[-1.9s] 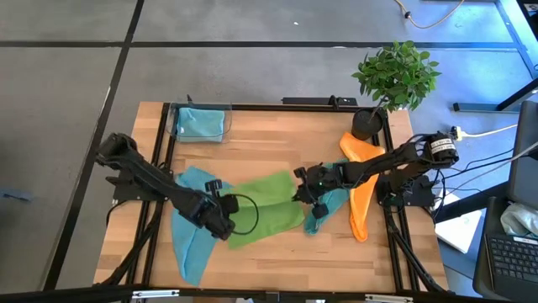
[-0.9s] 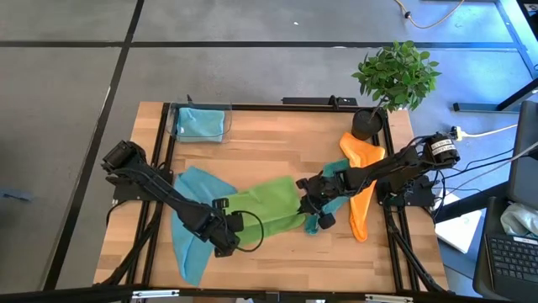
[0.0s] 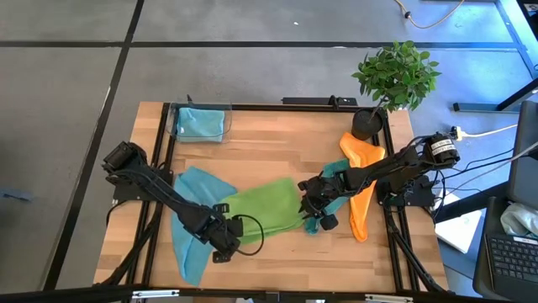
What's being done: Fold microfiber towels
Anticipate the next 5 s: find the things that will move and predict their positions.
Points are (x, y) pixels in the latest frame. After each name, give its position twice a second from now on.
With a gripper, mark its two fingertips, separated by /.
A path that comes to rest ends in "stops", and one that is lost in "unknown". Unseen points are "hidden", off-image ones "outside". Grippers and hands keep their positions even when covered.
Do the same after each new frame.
green microfiber towel: (261, 212) (261, 212) (261, 212) (262, 210) (262, 208) (263, 206) (263, 204) (264, 202) stops
robot's left gripper: (232, 233)/(232, 237) (232, 232)/(232, 237) (236, 203)/(236, 208) (240, 206)/(240, 211) (229, 203)/(229, 207) (225, 201)/(226, 205) (216, 195)/(217, 199) (186, 187)/(188, 190) (202, 196)/(205, 199) (223, 183)/(226, 187) (243, 187)/(246, 191)
robot's right gripper: (303, 219)/(299, 213) (303, 219)/(300, 213) (292, 211)/(290, 204) (278, 198)/(276, 193) (282, 195)/(280, 190) (285, 189)/(284, 184) (287, 187)/(286, 182) (287, 185)/(287, 180) (287, 184)/(286, 179) (280, 189)/(279, 184) (272, 200)/(271, 195)

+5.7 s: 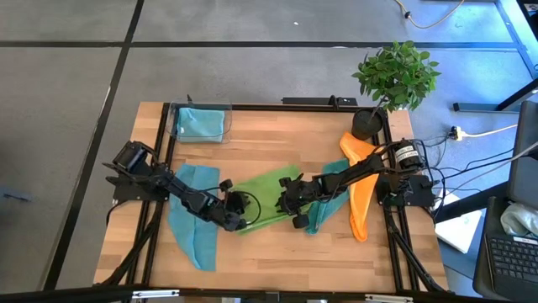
robot's left gripper: (248, 198)/(249, 202) (246, 202)/(247, 206) (239, 198)/(241, 202) (238, 208)/(240, 212) (248, 210)/(250, 214) (252, 219)/(254, 223) (257, 215)/(259, 219) (243, 210)/(245, 214) (237, 212)/(239, 215) (246, 220)/(248, 224) (242, 226)/(243, 231)
robot's right gripper: (278, 212)/(276, 207) (270, 217)/(268, 211) (271, 218)/(270, 213) (274, 210)/(273, 205) (280, 199)/(280, 194) (284, 187)/(284, 182) (279, 175)/(279, 170) (272, 199)/(271, 194) (274, 189)/(274, 183) (280, 219)/(278, 216) (280, 239)/(274, 232)

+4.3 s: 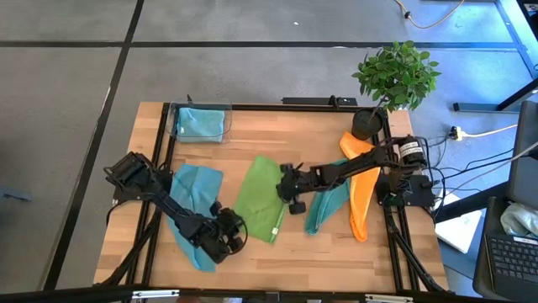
green microfiber towel: (264, 198) (264, 199) (264, 199) (264, 199) (264, 199) (264, 199) (264, 199) (264, 199) (269, 205) (273, 208) (276, 212)
robot's left gripper: (243, 219)/(245, 223) (243, 226)/(244, 230) (242, 225)/(243, 229) (242, 224)/(243, 228) (242, 224)/(243, 228) (242, 224)/(243, 228) (241, 228)/(242, 233) (239, 237)/(238, 241) (237, 236)/(236, 239) (255, 237)/(254, 241) (254, 245)/(252, 248)
robot's right gripper: (277, 194)/(276, 190) (282, 234)/(279, 229) (279, 244)/(271, 234) (278, 242)/(271, 235) (276, 242)/(269, 235) (277, 240)/(276, 239) (277, 240)/(277, 240) (280, 244)/(280, 244) (291, 249)/(290, 248) (305, 255)/(304, 254) (306, 254)/(305, 253)

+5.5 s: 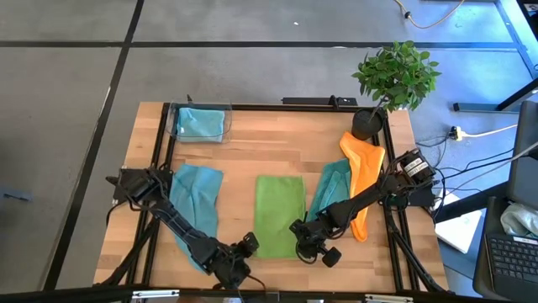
green microfiber towel: (280, 216) (280, 216) (280, 216) (279, 217) (278, 212) (277, 203) (277, 197) (277, 192) (277, 189) (278, 185) (279, 182)
robot's left gripper: (256, 249)/(253, 251) (258, 248)/(254, 251) (260, 252)/(257, 255) (258, 254)/(258, 255) (264, 246)/(264, 246) (260, 216)/(259, 216) (256, 198)/(256, 198) (254, 188)/(254, 188) (253, 188)/(253, 188) (253, 179)/(253, 180) (253, 178)/(253, 182)
robot's right gripper: (306, 254)/(305, 252) (306, 254)/(305, 252) (306, 254)/(305, 252) (308, 252)/(307, 251) (307, 243)/(306, 242) (301, 216)/(301, 216) (297, 198)/(297, 197) (295, 186)/(295, 185) (293, 178)/(293, 177) (294, 176)/(294, 175) (297, 174)/(297, 173)

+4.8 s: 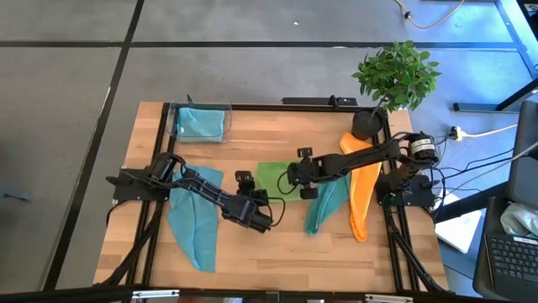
robot's left gripper: (253, 178)/(253, 181) (253, 184)/(254, 188) (252, 194)/(253, 197) (248, 207)/(248, 211) (262, 213)/(262, 216) (270, 199)/(269, 204) (270, 197)/(269, 202) (268, 200)/(268, 200) stops
robot's right gripper: (298, 172)/(298, 172) (297, 171)/(297, 167) (298, 169)/(298, 161) (291, 194)/(290, 189) (294, 202)/(292, 193) (308, 208)/(307, 200) (308, 207)/(307, 200) (308, 208)/(307, 200) (297, 215)/(295, 207) (293, 206)/(292, 197) (288, 205)/(288, 195)

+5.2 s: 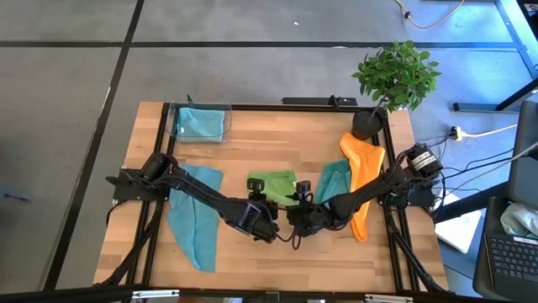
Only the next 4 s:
green microfiber towel: (272, 189) (259, 182) (238, 168) (223, 151) (210, 138) (201, 132) (197, 127) stops
robot's left gripper: (265, 196)/(265, 196) (252, 177)/(252, 177) (228, 150)/(228, 150) (215, 143)/(215, 143) (200, 122)/(200, 122) (192, 108)/(192, 108) (190, 100)/(190, 100) (190, 100)/(190, 100) (187, 97)/(189, 99)
robot's right gripper: (286, 206)/(287, 197) (288, 212)/(287, 202) (298, 207)/(298, 199) (305, 201)/(306, 193) (305, 200)/(306, 192) (305, 200)/(306, 192) (305, 200)/(306, 192) (305, 196)/(306, 188) (304, 194)/(305, 185)

